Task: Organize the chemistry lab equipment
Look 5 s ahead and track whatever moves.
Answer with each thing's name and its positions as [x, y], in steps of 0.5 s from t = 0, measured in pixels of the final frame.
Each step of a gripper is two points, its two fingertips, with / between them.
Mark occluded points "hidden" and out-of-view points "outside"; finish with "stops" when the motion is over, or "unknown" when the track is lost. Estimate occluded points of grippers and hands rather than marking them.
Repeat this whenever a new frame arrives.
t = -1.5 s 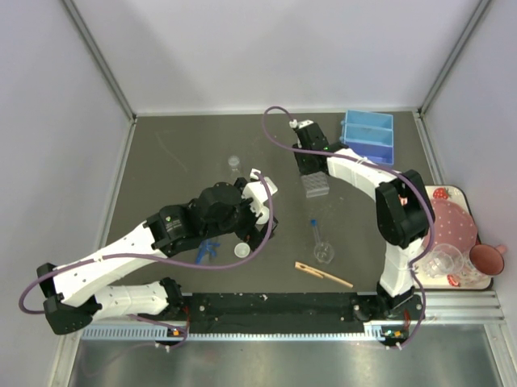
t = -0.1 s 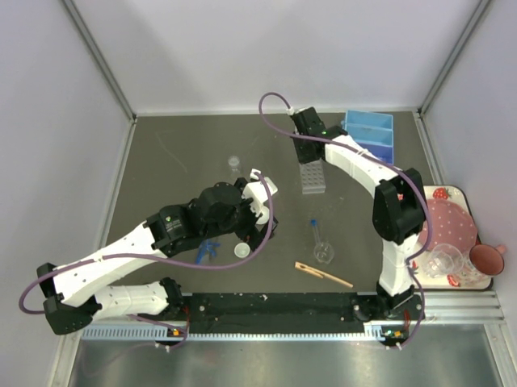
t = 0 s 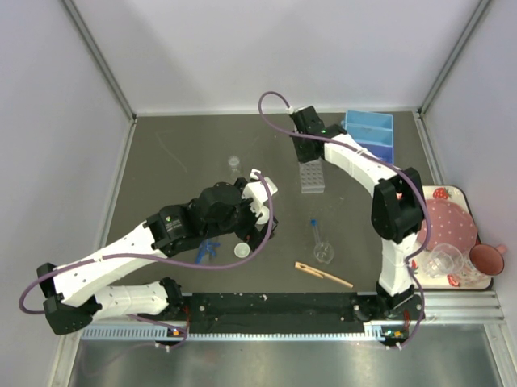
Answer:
robot's left gripper: [254, 207]/[274, 233] [254, 207]/[274, 233] [254, 207]/[274, 233] [254, 207]/[274, 233] [254, 207]/[274, 233] [254, 208]/[274, 234] [254, 208]/[274, 234] [254, 208]/[274, 234] [255, 209]/[275, 234] [274, 204]/[295, 227] [303, 197]/[328, 208]
robot's right gripper: [303, 159]/[305, 159] [302, 160]/[304, 159] [303, 160]/[304, 159] [304, 162]/[306, 161] [307, 168]/[309, 168] [307, 169]/[309, 168] [306, 170]/[308, 169] [302, 173]/[310, 170] [301, 173]/[315, 168] [320, 171]/[337, 168] [343, 186]/[361, 184]

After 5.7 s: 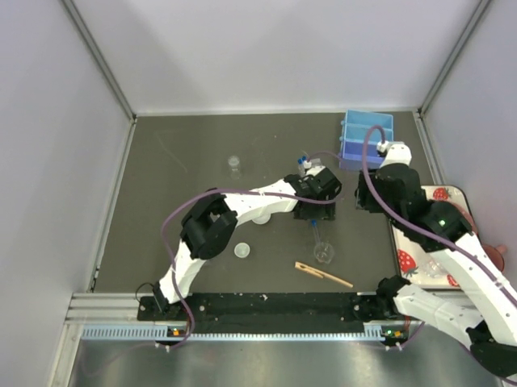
robot's left gripper: [306, 217]/[329, 218] [309, 227]/[329, 226] [308, 238]/[323, 237] [302, 230]/[318, 231] [305, 231]/[308, 232] [289, 243]/[289, 243] [278, 225]/[278, 225] [269, 228]/[270, 228] [272, 221]/[272, 222] stops
robot's right gripper: [358, 191]/[377, 191] [369, 192]/[389, 193] [373, 195]/[392, 196] [376, 199]/[395, 201] [376, 202]/[392, 203] [364, 202]/[380, 203] [323, 200]/[336, 198] [286, 205]/[295, 202] [276, 216]/[282, 214] stops

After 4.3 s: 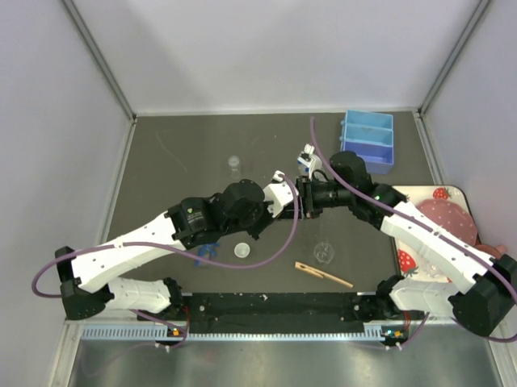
robot's left gripper: [272, 218]/[272, 219] [272, 220]/[272, 220] [272, 220]/[272, 220] [263, 205]/[281, 232] [247, 196]/[271, 220] [244, 202]/[268, 225] stops
robot's right gripper: [277, 217]/[281, 216] [276, 217]/[280, 216] [275, 215]/[277, 214] [274, 212]/[276, 212] [304, 176]/[307, 176] [323, 170]/[326, 170] [317, 174]/[320, 174] [309, 170]/[312, 170] stops

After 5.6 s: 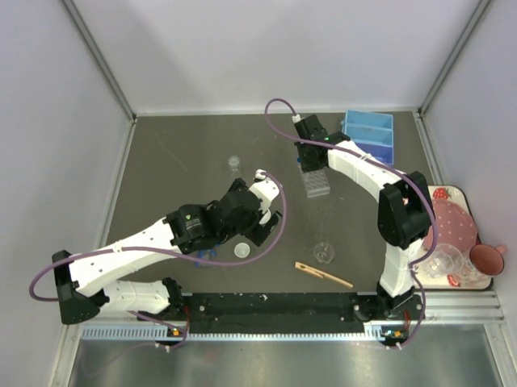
robot's left gripper: [244, 204]/[268, 226] [244, 204]/[268, 226] [244, 204]/[268, 226] [243, 204]/[268, 226] [243, 204]/[267, 226] [244, 204]/[268, 226] [246, 204]/[270, 226] [253, 193]/[280, 206] [232, 184]/[261, 184] [227, 190]/[255, 188] [225, 193]/[253, 191]
robot's right gripper: [307, 170]/[310, 169] [307, 170]/[309, 169] [307, 170]/[310, 169] [308, 172]/[311, 171] [310, 177]/[313, 177] [308, 179]/[315, 177] [305, 175]/[316, 172] [321, 172]/[342, 169] [317, 199]/[337, 200] [264, 182]/[284, 179] [273, 151]/[295, 147]

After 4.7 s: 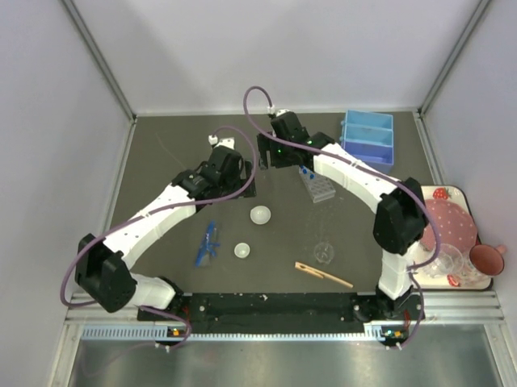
clear test tube rack: [317, 182] [317, 182] [317, 182] [322, 188] [329, 200] [338, 208] [345, 213] stops
blue-capped test tube: [305, 173] [305, 173] [305, 173] [309, 178] [317, 189] [328, 197] [338, 202] stops
blue three-compartment organizer: [367, 142] [367, 142] [367, 142] [367, 142] [367, 142] [367, 142] [367, 142] [367, 142] [367, 142] [365, 139] [341, 142]
robot's left gripper: [225, 191]/[253, 189] [227, 195]/[255, 193] [228, 197]/[256, 195] [229, 198]/[256, 196] [229, 198]/[257, 197] [229, 199]/[256, 198] [229, 200]/[257, 199] [230, 200]/[257, 200] [230, 201]/[257, 200] [230, 200]/[257, 200] [225, 202]/[252, 201]
robot's right gripper: [262, 164]/[283, 161] [277, 145]/[298, 141] [282, 161]/[302, 156] [295, 173]/[316, 166] [314, 185]/[336, 179] [333, 192]/[357, 191] [339, 188]/[364, 190] [336, 124]/[361, 129] [328, 144]/[350, 147] [339, 152]/[344, 152] [333, 150]/[334, 150]

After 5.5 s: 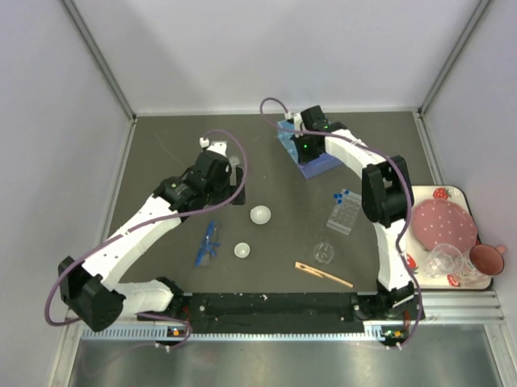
blue three-compartment organizer: [310, 147] [288, 174] [288, 181] stops
small clear glass bottle: [234, 167] [234, 167] [234, 167] [234, 167] [234, 167] [234, 167] [234, 167] [234, 167] [236, 165] [243, 157] hidden
robot's left gripper: [214, 195]/[243, 195] [209, 191]/[239, 193] [208, 191]/[237, 194] [195, 183]/[226, 185] [197, 166]/[226, 163] [220, 152]/[244, 148] [221, 167]/[245, 163] [222, 174]/[243, 172] [227, 174]/[239, 172] [221, 166]/[235, 164] [248, 152]/[263, 154]
robot's right gripper: [300, 163]/[300, 163] [289, 198]/[289, 198] [282, 209]/[291, 202] [276, 171]/[292, 161] [295, 157]/[314, 150] [302, 185]/[320, 177] [299, 186]/[317, 179] [298, 188]/[316, 180] [297, 189]/[315, 182] [296, 190]/[314, 183] [313, 182]/[332, 177]

